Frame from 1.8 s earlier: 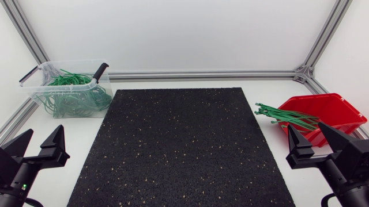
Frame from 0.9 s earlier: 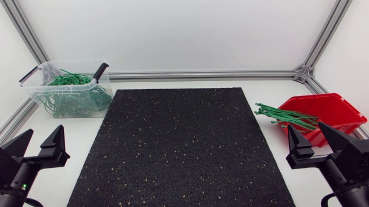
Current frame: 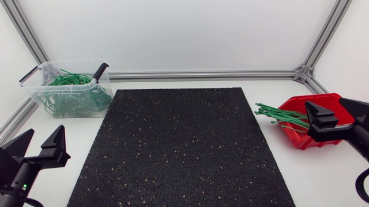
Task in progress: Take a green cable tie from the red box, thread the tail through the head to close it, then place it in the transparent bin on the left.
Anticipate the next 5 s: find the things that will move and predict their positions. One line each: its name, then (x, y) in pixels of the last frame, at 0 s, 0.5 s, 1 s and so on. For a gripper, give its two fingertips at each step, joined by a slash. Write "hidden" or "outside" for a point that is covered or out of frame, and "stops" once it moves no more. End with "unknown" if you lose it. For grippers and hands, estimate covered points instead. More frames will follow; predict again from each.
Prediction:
green cable tie: (300, 132) (300, 132) (300, 132) (300, 132) (300, 132) (300, 132) (298, 131) (295, 128) (280, 123) (260, 132) (246, 142)
robot's right gripper: (302, 103)/(340, 99) (292, 118)/(321, 101) (293, 129)/(311, 108) (288, 141)/(301, 122) (286, 134)/(292, 124) (284, 133)/(287, 128) (285, 129)/(285, 128) (290, 116)/(290, 116) (279, 93)/(279, 93) (254, 98)/(254, 98) (239, 105)/(239, 105)

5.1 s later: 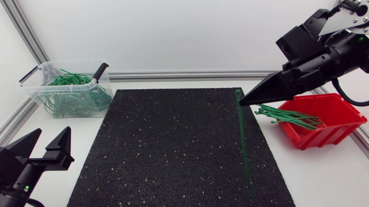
green cable tie: (243, 143) (233, 149) (212, 140) (189, 137) (184, 136) (178, 134) (172, 133) (170, 133) (167, 132) (162, 135) (158, 142)
robot's left gripper: (43, 130)/(74, 128) (54, 133)/(83, 133) (76, 126)/(102, 127) (110, 120)/(139, 124) (131, 111)/(164, 116) (142, 108)/(176, 114) (149, 106)/(179, 109) (159, 103)/(171, 104) (161, 106)/(168, 107) (164, 109)/(164, 109) (161, 114)/(161, 114)
robot's right gripper: (237, 105)/(237, 105) (226, 110)/(226, 110) (202, 103)/(202, 103) (178, 99)/(178, 99) (174, 81)/(174, 81) (168, 83)/(168, 83) (164, 86)/(164, 86) (165, 87)/(165, 87) (163, 89)/(163, 89) (159, 89)/(163, 88) (164, 78)/(171, 77)

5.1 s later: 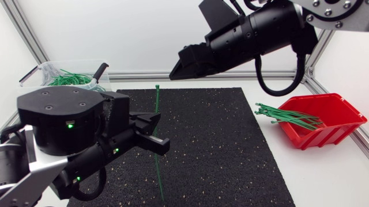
green cable tie: (157, 143) (156, 150) (156, 153) (156, 154) (157, 155) (157, 156) (158, 158) (159, 159) (161, 160) (166, 162) (168, 164)
robot's left gripper: (160, 116)/(161, 116) (163, 124)/(163, 124) (164, 129)/(164, 129) (164, 131)/(164, 132) (163, 131)/(163, 131) (165, 132)/(165, 132) (167, 135)/(167, 135) (167, 135)/(167, 135) (150, 120)/(155, 124) (145, 118)/(149, 125) (152, 122)/(154, 131)
robot's right gripper: (167, 78)/(174, 77) (178, 87)/(182, 83) (174, 104)/(176, 99) (160, 119)/(161, 113) (158, 129)/(158, 122) (157, 129)/(157, 122) (156, 128)/(156, 121) (156, 126)/(156, 124) (160, 126)/(160, 126) (160, 138)/(160, 138) (157, 143)/(157, 143)

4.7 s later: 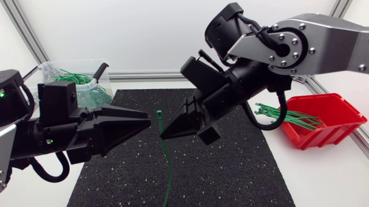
green cable tie: (168, 163) (167, 164) (167, 164) (167, 164) (166, 164) (165, 164) (163, 163) (155, 154) (151, 146) stops
robot's left gripper: (148, 116)/(152, 124) (154, 124)/(155, 133) (157, 127)/(159, 133) (160, 125)/(161, 130) (160, 126)/(161, 129) (160, 126)/(161, 127) (161, 124)/(161, 124) (154, 96)/(154, 96) (150, 93)/(150, 93) (152, 92)/(152, 92) (154, 94)/(154, 94)
robot's right gripper: (159, 139)/(159, 139) (156, 142)/(156, 142) (156, 139)/(156, 139) (156, 140)/(156, 140) (155, 139)/(155, 139) (154, 140)/(154, 140) (154, 140)/(154, 140) (169, 130)/(173, 115) (181, 133)/(186, 109) (187, 120)/(186, 89) (173, 125)/(162, 98)

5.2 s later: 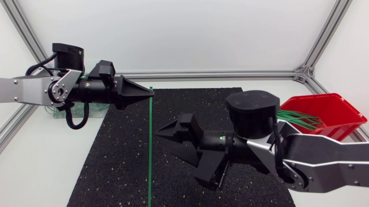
green cable tie: (150, 146) (152, 146) (153, 147) (153, 147) (153, 148) (153, 150) (159, 162) (154, 174) (158, 167) (164, 160) (169, 154)
robot's left gripper: (155, 96)/(155, 96) (157, 98)/(158, 97) (158, 99)/(158, 99) (158, 99)/(158, 99) (158, 98)/(158, 98) (155, 101)/(155, 101) (160, 115)/(160, 115) (161, 123)/(161, 123) (165, 122)/(165, 123) (170, 117)/(170, 117) (168, 111)/(168, 111)
robot's right gripper: (169, 153)/(153, 133) (157, 181)/(135, 168) (155, 198)/(135, 190) (150, 200)/(143, 197) (148, 199)/(147, 199) (140, 193)/(140, 193) outside (133, 198)/(133, 198) (141, 169)/(141, 169) (138, 140)/(138, 140) (155, 132)/(155, 132)

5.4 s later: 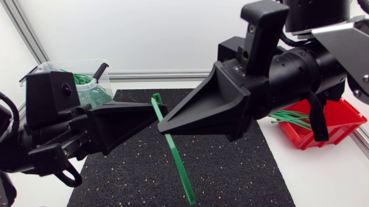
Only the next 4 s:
robot's left gripper: (168, 110)/(168, 110) (168, 110)/(168, 110) (168, 109)/(168, 109) (167, 109)/(167, 109) (166, 108)/(166, 108) (168, 110)/(168, 111) (167, 110)/(167, 110) (173, 116)/(173, 117) (172, 116)/(172, 116)
robot's right gripper: (155, 130)/(155, 130) (158, 124)/(158, 124) (158, 125)/(158, 125) (159, 123)/(159, 123) (159, 127)/(159, 127) (159, 126)/(159, 126) (157, 126)/(157, 126) (155, 123)/(155, 123) (158, 121)/(158, 121)

